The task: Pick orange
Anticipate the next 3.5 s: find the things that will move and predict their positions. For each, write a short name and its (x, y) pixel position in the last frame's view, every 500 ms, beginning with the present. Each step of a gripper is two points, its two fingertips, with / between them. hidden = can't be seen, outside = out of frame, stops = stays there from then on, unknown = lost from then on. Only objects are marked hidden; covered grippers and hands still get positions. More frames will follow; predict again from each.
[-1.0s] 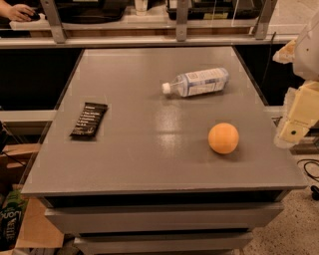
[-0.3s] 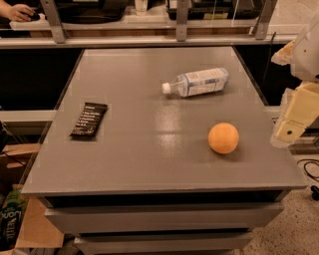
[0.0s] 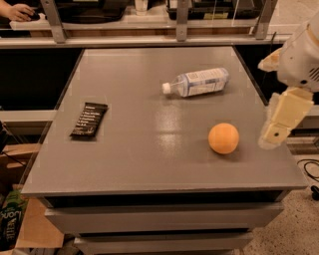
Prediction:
orange: (223, 138) (223, 138) (223, 138) (223, 138) (223, 137) (223, 133) (225, 127) (228, 119)
robot gripper: (266, 146)/(259, 67) (250, 154)/(241, 81) (238, 162)/(227, 92) (226, 154)/(220, 113) (222, 151)/(217, 120) (223, 148)/(217, 118) (225, 142)/(218, 112) (228, 133)/(220, 103)

